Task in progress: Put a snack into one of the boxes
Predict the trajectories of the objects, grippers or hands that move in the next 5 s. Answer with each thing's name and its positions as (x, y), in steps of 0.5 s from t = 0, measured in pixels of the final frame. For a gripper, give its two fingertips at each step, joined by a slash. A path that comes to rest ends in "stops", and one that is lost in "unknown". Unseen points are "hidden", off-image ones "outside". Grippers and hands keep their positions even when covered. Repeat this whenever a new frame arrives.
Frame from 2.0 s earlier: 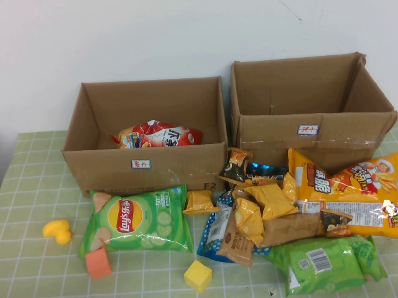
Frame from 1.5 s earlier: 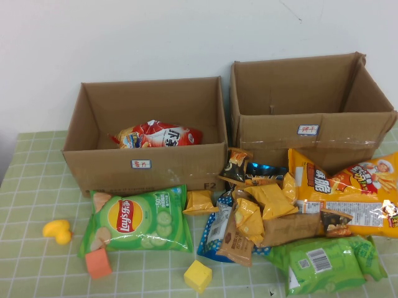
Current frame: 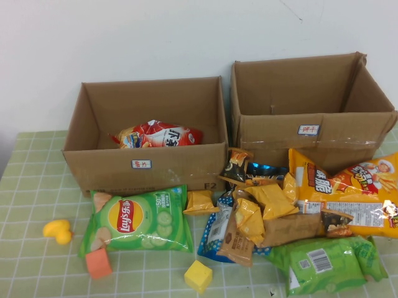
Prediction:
small yellow snack packet: (272, 200) (272, 200) (272, 200) (272, 200) (272, 200) (272, 203) (269, 181) (280, 77) hidden hidden hidden
yellow rubber duck: (58, 231) (58, 231) (58, 231) (59, 230) (60, 230) (53, 236) (51, 238) stops
robot's right gripper: outside outside outside (336, 199)/(336, 199) (271, 196)/(293, 184) (258, 211)/(281, 199) (262, 199)/(278, 192) (273, 74)/(292, 62) (278, 82)/(303, 74) (314, 56)/(322, 53) (262, 123)/(262, 122)

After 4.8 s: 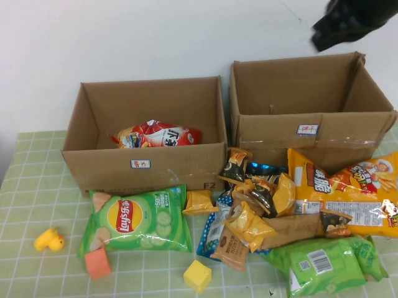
small yellow snack packet: (250, 227) (250, 227) (250, 227) (250, 227) (250, 227) (250, 227) (250, 227) (252, 230) (251, 199) (287, 120) (325, 57)
robot's right gripper: (309, 49)/(309, 49) (262, 217)/(262, 217) (289, 259)/(289, 259) (279, 253)/(281, 251) (268, 254)/(283, 228) (270, 253)/(285, 224) (247, 237)/(263, 210) (253, 258)/(266, 235) (263, 229)/(266, 223) (286, 131)/(292, 124) (344, 51)/(351, 47)

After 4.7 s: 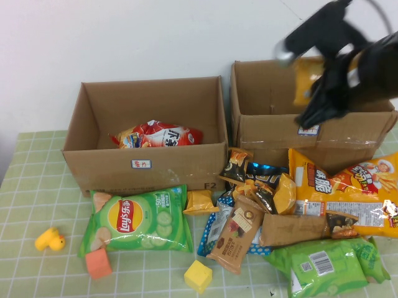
small yellow snack packet: (312, 82) (334, 41) hidden hidden hidden hidden hidden hidden hidden hidden hidden
robot's right gripper: (319, 99)/(325, 94) (333, 61)/(339, 58) (333, 77)/(352, 73) outside outside outside outside outside outside stops

